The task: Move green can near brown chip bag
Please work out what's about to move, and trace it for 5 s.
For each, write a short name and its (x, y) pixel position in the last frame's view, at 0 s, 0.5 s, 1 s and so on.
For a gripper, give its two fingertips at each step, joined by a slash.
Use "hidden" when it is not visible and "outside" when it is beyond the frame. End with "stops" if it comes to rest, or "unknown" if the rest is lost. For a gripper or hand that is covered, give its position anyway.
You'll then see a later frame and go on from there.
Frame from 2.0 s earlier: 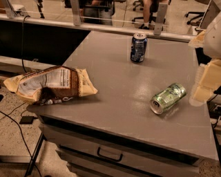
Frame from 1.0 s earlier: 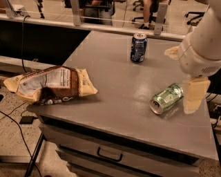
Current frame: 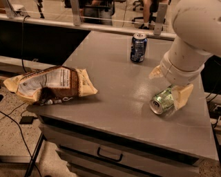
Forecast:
green soda can: (168, 99) (165, 94) (165, 95) (166, 96) (166, 95) (166, 96) (165, 94) (167, 90) (168, 84) (169, 77) (169, 71)
robot gripper: (150, 77)/(176, 109) (155, 85)/(169, 103) (151, 79)/(177, 108) (147, 71)/(185, 114) (147, 68)/(187, 115) (148, 75)/(179, 115) (152, 88)/(167, 108) (155, 84)/(169, 103) (157, 78)/(170, 97) (158, 70)/(170, 90) (160, 62)/(170, 83)

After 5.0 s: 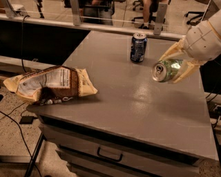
green soda can: (169, 71) (146, 68) (124, 67) (114, 74) (109, 77) (111, 77) (115, 75) (113, 76) (110, 81) (108, 85) (107, 85)
robot gripper: (160, 62)/(170, 83) (136, 58)/(148, 81) (120, 55)/(128, 81) (110, 61)/(115, 87) (107, 64)/(109, 89) (109, 64)/(109, 88) (114, 62)/(112, 85) (112, 63)/(109, 86) (109, 69)/(107, 90) (107, 73)/(105, 93) (106, 73)/(103, 92)

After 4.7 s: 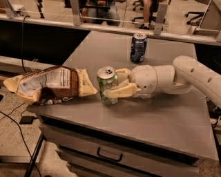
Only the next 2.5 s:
robot gripper: (107, 73)/(104, 93) (106, 73)/(103, 92) (106, 70)/(107, 96) (108, 66)/(114, 101) (109, 63)/(120, 107) (134, 56)/(141, 104)

